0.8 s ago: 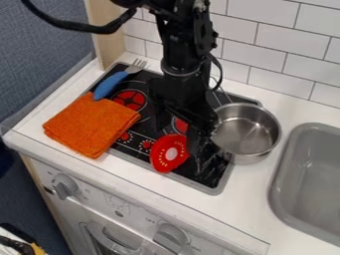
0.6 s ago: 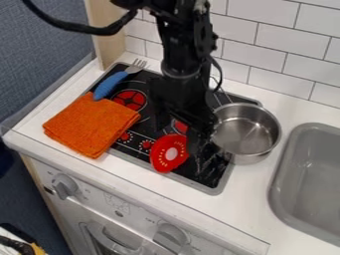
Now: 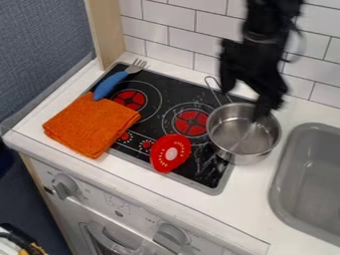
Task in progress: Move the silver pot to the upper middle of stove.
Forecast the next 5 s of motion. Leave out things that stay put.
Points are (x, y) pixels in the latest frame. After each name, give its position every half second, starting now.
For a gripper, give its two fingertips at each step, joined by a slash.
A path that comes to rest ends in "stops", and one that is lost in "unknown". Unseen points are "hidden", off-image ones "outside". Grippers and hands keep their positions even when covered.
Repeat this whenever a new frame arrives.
silver pot: (243, 132) (244, 132) (245, 133) (243, 125) (241, 110) (236, 98) (218, 94) (201, 91) (184, 88) stops
black robot gripper: (225, 92)/(257, 120) (259, 132)/(287, 163) (258, 149)/(282, 179) (259, 145)/(278, 169) (261, 127)/(273, 141) (259, 113)/(265, 118) (240, 109)/(245, 114) (221, 105)/(226, 110) (201, 102)/(206, 105) (197, 97)/(214, 106) (192, 93)/(222, 106)

